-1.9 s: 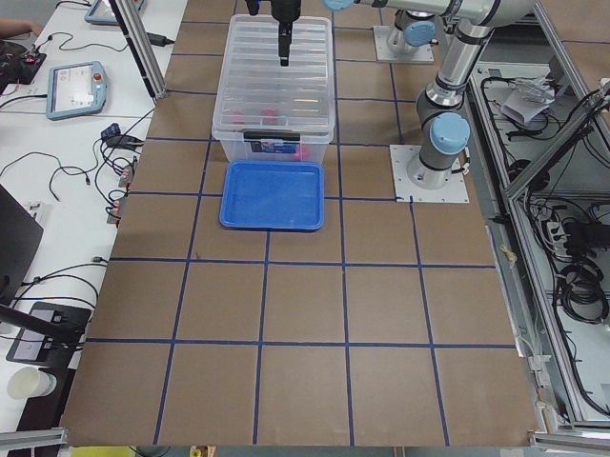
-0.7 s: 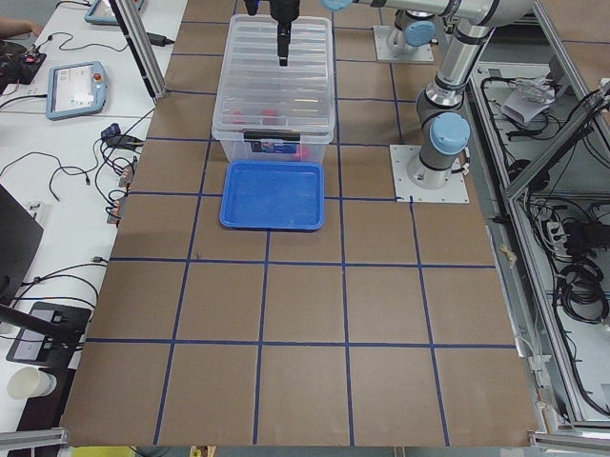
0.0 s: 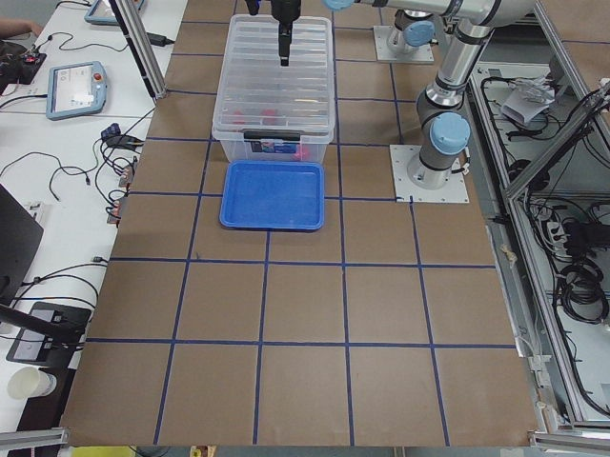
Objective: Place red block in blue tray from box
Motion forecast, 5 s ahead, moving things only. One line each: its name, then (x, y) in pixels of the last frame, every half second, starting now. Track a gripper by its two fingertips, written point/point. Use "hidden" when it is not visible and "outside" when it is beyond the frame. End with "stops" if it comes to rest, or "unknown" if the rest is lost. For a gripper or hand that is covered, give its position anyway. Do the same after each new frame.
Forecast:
clear plastic box lid: (276, 71) (276, 71) (276, 71) (278, 58) (279, 44) (280, 40) (280, 37) stops
robot's left gripper: (285, 66)/(286, 47) (285, 66)/(287, 47) (285, 67)/(287, 47) (285, 67)/(287, 47) (285, 66)/(287, 47) (285, 66)/(287, 47) (285, 67)/(287, 48) (282, 78)/(284, 58) (279, 103)/(281, 85) (275, 122)/(275, 103) (273, 131)/(273, 113)
robot's right gripper: (277, 7)/outside (274, 23)/(274, 9) (275, 23)/(275, 9) (276, 15)/outside (275, 4)/outside outside outside outside outside outside outside

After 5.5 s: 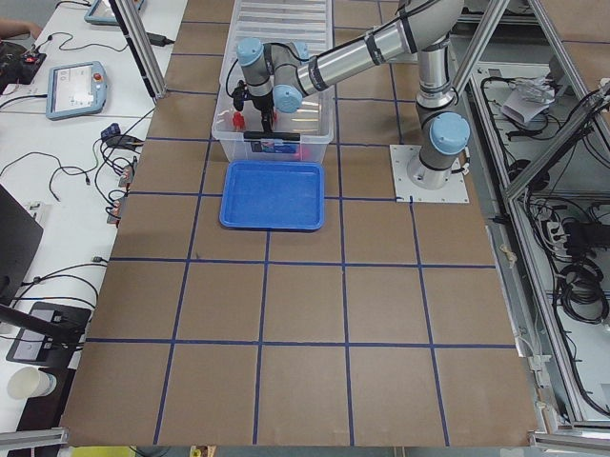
clear plastic box lid: (280, 33) (280, 33) (280, 33) (280, 33) (280, 33) (280, 33) (280, 33) (280, 33) (279, 43) (278, 55) (278, 61)
red block: hidden hidden hidden hidden hidden (256, 127) (258, 154) (261, 181) (262, 191) stops
robot's left gripper: (273, 141)/(273, 123) (277, 148)/(277, 131) (276, 147)/(276, 138) (269, 135)/(269, 128) (266, 111)/(265, 104) (262, 134)/(261, 126) (258, 176)/(259, 167) (264, 193)/(265, 184) (263, 195)/(266, 180) (259, 167)/(264, 145) (258, 120)/(263, 100)
robot's right gripper: outside outside outside outside outside outside outside outside outside (288, 6)/outside (289, 15)/(289, 3)

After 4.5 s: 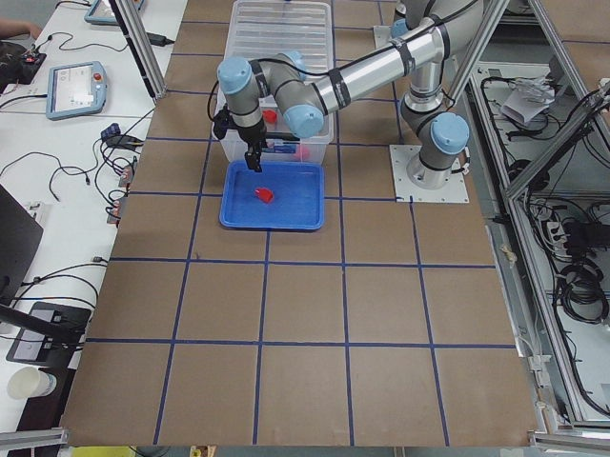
clear plastic box lid: (278, 55) (278, 61) (277, 66) (276, 71) stops
robot's left gripper: (259, 167)/(264, 144) (258, 120)/(263, 99) (264, 93)/(267, 74) (275, 76)/(277, 58) (282, 67)/(284, 49) stops
robot's right gripper: (288, 6)/outside (289, 15)/(289, 4) (288, 16)/(288, 4) outside outside stops

